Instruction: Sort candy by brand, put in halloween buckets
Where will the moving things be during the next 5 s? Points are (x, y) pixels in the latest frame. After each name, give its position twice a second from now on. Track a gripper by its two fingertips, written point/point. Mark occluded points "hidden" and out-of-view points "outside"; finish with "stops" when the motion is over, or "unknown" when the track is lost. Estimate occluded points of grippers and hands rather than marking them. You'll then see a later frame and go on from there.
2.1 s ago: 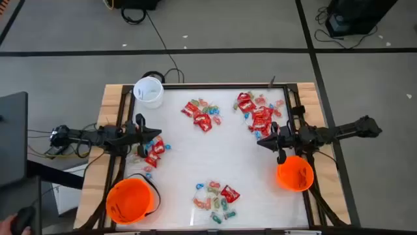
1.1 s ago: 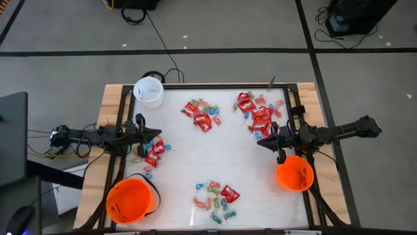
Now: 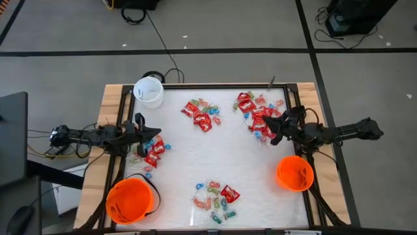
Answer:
robot's left gripper: (162, 131)/(162, 131) (161, 120)/(162, 122) (164, 139)/(166, 143) (158, 145)/(161, 150) (160, 147)/(161, 148) (162, 121)/(163, 121) (148, 90)/(149, 90) (150, 89)/(156, 93) (183, 101)/(187, 106) (185, 107)/(189, 111) (187, 110)/(187, 110)
robot's right gripper: (262, 117)/(262, 116) (250, 114)/(252, 111) (237, 117)/(240, 112) (232, 121)/(234, 115) (232, 119)/(234, 113) (231, 118)/(233, 112) (230, 125)/(231, 118) stops

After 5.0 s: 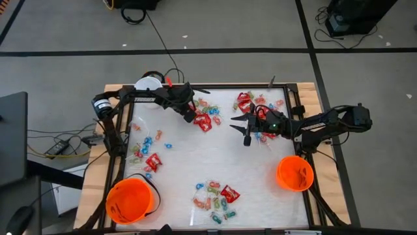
red candy packet: (190, 109) (179, 95) (158, 81) hidden hidden (153, 95) stops
red candy packet: (205, 123) (205, 123) (205, 123) (205, 123) (205, 123) (205, 123) (204, 123) (204, 122) (204, 120) (205, 124) (207, 136)
robot's left gripper: (187, 110)/(187, 110) (173, 94)/(173, 95) (150, 84)/(151, 84) (149, 87)/(154, 89) (186, 99)/(189, 103) (204, 116)/(206, 121) (206, 120)/(209, 124) (203, 120)/(205, 123) (201, 122)/(201, 122) (203, 121)/(204, 122) (197, 122)/(199, 128)

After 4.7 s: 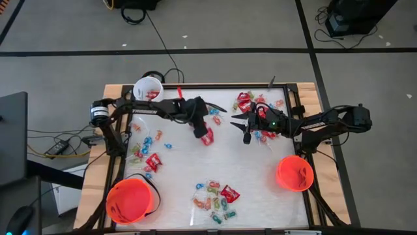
white bucket: (149, 92) (149, 92) (149, 92) (149, 92) (149, 92) (149, 92) (154, 95) (162, 99) (166, 99) (158, 91) (158, 91)
red candy packet: hidden (200, 122) hidden hidden hidden (149, 96) hidden hidden hidden hidden (162, 95)
robot's left gripper: (202, 118)/(204, 122) (194, 122)/(197, 128) (194, 123)/(194, 123) (183, 102)/(183, 102) (156, 89)/(156, 89) (149, 91)/(153, 93) (167, 95)/(171, 99) (180, 105)/(183, 109) (177, 107)/(181, 111) (185, 104)/(188, 108) (210, 132)/(210, 137)

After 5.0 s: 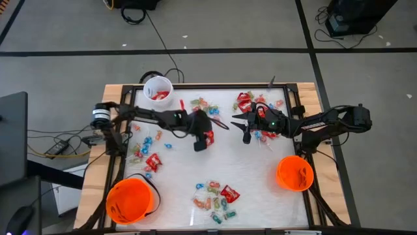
red candy packet: (207, 136) hidden hidden hidden hidden hidden (160, 93) stops
robot's left gripper: (210, 132)/(210, 137) (208, 137)/(208, 141) (199, 127)/(199, 128) (184, 107)/(184, 108) (166, 89)/(166, 90) (157, 88)/(159, 90) (161, 101)/(164, 104) (168, 135)/(170, 139) (159, 162)/(161, 165) (153, 160)/(157, 165) (157, 161)/(158, 162)

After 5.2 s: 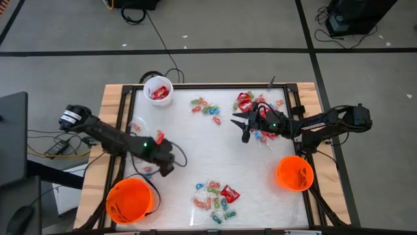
robot's left gripper: (164, 157)/(165, 157) (173, 118)/(173, 118) (161, 88)/(162, 88) (159, 82)/(163, 85) (157, 85)/(162, 89) (149, 82)/(158, 89) (151, 79)/(160, 87) (157, 81)/(166, 88) (156, 82)/(164, 88) (183, 87)/(189, 94) (185, 98)/(190, 106)
robot's right gripper: (231, 120)/(233, 114) (231, 119)/(233, 113) (231, 119)/(233, 113) (232, 116)/(234, 111) (234, 118)/(237, 114) (232, 125)/(235, 120) (232, 125)/(234, 120) (232, 125)/(234, 120) (232, 127)/(234, 122) (242, 112)/(246, 108) (241, 100)/(245, 97)

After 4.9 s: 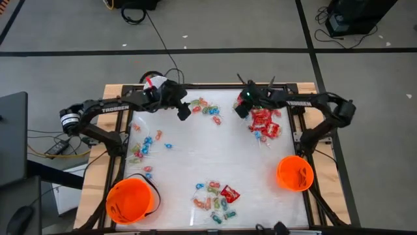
red candy packet: (244, 97) hidden (242, 96) (220, 110) (216, 110) (211, 111) (187, 94) (167, 83) (164, 81) (161, 81) (160, 86)
robot's left gripper: (185, 96)/(190, 104) (185, 100)/(190, 107) (189, 100)/(194, 107) (206, 105)/(208, 115) (212, 114)/(212, 123) (205, 108)/(205, 108) (178, 85)/(178, 85) (165, 86)/(165, 86) (159, 86)/(159, 87) (155, 82)/(156, 82) (151, 91)/(152, 91)
robot's right gripper: (242, 103)/(246, 100) (242, 98)/(246, 95) (240, 98)/(240, 98) (221, 113)/(221, 113) (216, 121)/(216, 121) (219, 113)/(220, 110) (237, 100)/(240, 96) (241, 107)/(244, 103) (245, 111)/(248, 107) (246, 110)/(246, 110) (245, 103)/(246, 101)

